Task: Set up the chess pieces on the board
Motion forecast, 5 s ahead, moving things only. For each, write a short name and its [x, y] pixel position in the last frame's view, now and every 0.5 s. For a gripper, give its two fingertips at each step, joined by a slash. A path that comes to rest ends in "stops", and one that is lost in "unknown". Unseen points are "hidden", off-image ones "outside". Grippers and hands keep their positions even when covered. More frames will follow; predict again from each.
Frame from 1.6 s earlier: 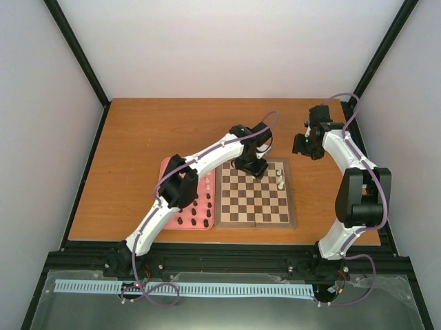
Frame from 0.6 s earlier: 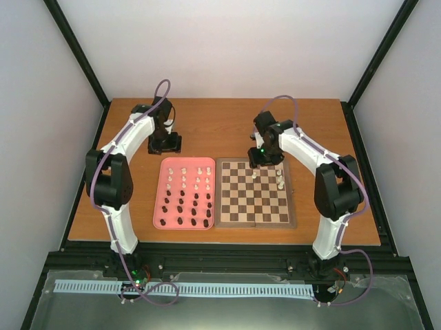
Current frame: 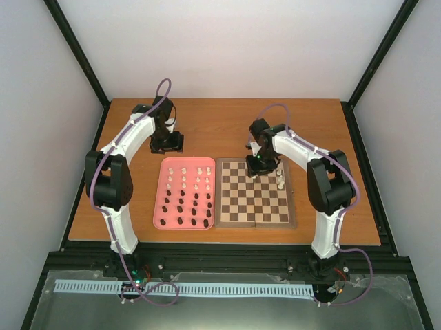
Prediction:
white chess piece: [254, 175] hidden hidden hidden hidden [278, 166] stops
robot's left gripper: [165, 153]/[182, 152] [165, 153]/[182, 152] [165, 153]/[182, 152] [165, 154]/[182, 153] [166, 155]/[183, 154] [166, 155]/[183, 154] [166, 155]/[183, 154] [167, 155]/[183, 154] [167, 155]/[184, 154] [167, 155]/[184, 154] [164, 168]/[180, 167]
robot's right gripper: [249, 176]/[257, 175] [253, 177]/[255, 177] [256, 166]/[258, 166] [276, 160]/[278, 159] [279, 165]/[281, 165] [279, 165]/[281, 165] [279, 165]/[281, 165] [277, 166]/[280, 166] [275, 166]/[283, 166] [270, 149]/[281, 148] [268, 146]/[279, 146]

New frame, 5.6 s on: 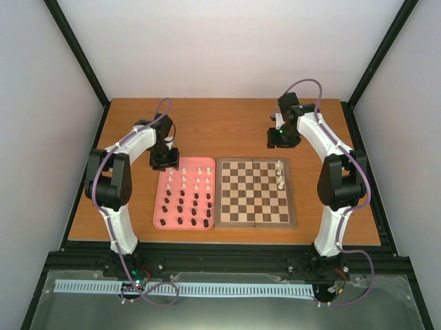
white chess piece: [170, 171] [170, 171] [172, 171] [170, 158] [219, 168] [233, 185] stops
robot's left gripper: [166, 170]/[177, 169] [168, 171]/[174, 170] [171, 169]/[173, 169] [171, 157]/[172, 157] [223, 171]/[224, 171] [235, 185]/[236, 186] [231, 182]/[242, 186] [194, 145]/[212, 147] [166, 155]/[182, 154] stops
robot's right gripper: [268, 147]/[279, 147] [268, 148]/[279, 147] [268, 149]/[280, 148] [268, 150]/[280, 149] [271, 147]/[283, 147] [275, 155]/[287, 155] [272, 156]/[284, 156] [262, 153]/[275, 152] [227, 183]/[239, 178] [229, 188]/[239, 184] [230, 185]/[237, 182]

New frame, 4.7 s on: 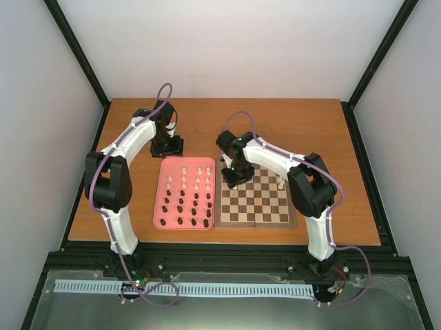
white chess piece: [235, 186] [235, 186] [235, 186] [235, 186] hidden hidden [281, 213] [283, 217] stops
robot's right gripper: [230, 188]/[238, 184] [231, 185]/[237, 182] [232, 185]/[236, 183] [232, 186]/[237, 184] [234, 188]/[236, 187] [252, 189]/[254, 189] [282, 212]/[284, 212] [283, 215]/[285, 215] stops

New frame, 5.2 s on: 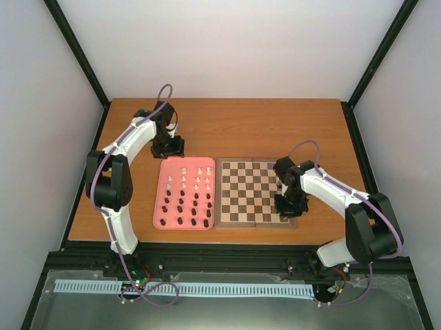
white chess piece: [208, 171] [208, 171] [208, 171] [208, 171] [208, 171] [208, 171] [208, 171] hidden [274, 190] [283, 198] [282, 193]
robot's right gripper: [282, 217]/[288, 217] [273, 195]/[287, 195] [227, 165]/[239, 162] [205, 171]/[216, 168] [204, 168]/[211, 165] [205, 170]/[210, 168] [207, 170]/[209, 169] [234, 153]/[235, 152] [274, 187]/[276, 187] [283, 196]/[285, 196] [282, 190]/[284, 190]

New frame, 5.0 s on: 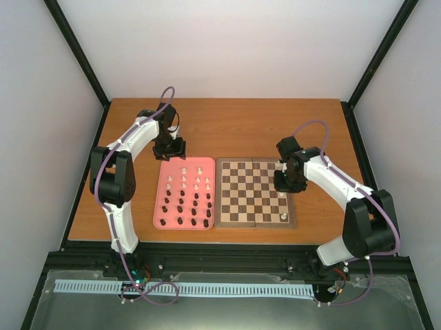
white chess piece: [200, 171] [200, 171] [200, 171] [200, 171] [200, 171] [200, 171] [200, 171] [200, 171] [200, 171] [200, 170] [239, 179]
robot's left gripper: [169, 160]/[184, 158] [169, 160]/[184, 158] [169, 160]/[184, 158] [170, 160]/[184, 158] [170, 160]/[185, 158] [169, 160]/[185, 158] [150, 159]/[166, 153] stops
robot's right gripper: [282, 190]/[284, 190] [281, 190]/[283, 190] [282, 191]/[284, 191] [281, 190]/[284, 190] [278, 192]/[287, 193] [259, 163]/[272, 162] [204, 163]/[215, 158] [196, 167]/[204, 164] [195, 170]/[201, 168] [199, 170]/[200, 170] [225, 157]/[226, 156]

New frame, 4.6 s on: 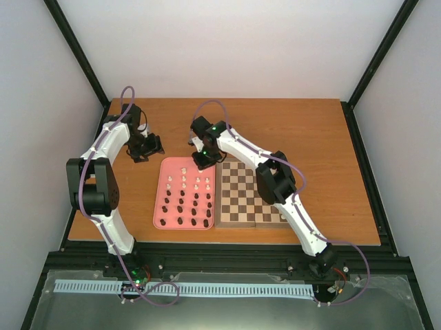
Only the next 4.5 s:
white chess piece: [201, 170] [253, 182] [282, 195] [282, 202] [282, 200] [283, 200] [283, 199] [283, 199] [283, 199] hidden
robot's right gripper: [200, 169]/[201, 169] [247, 161]/[248, 161] [283, 195]/[284, 195] [282, 199]/[283, 199] [283, 198]/[284, 198] [283, 198]/[284, 198] [281, 200]/[287, 201] [278, 182]/[289, 183] [217, 154]/[229, 151] [184, 167]/[194, 162]

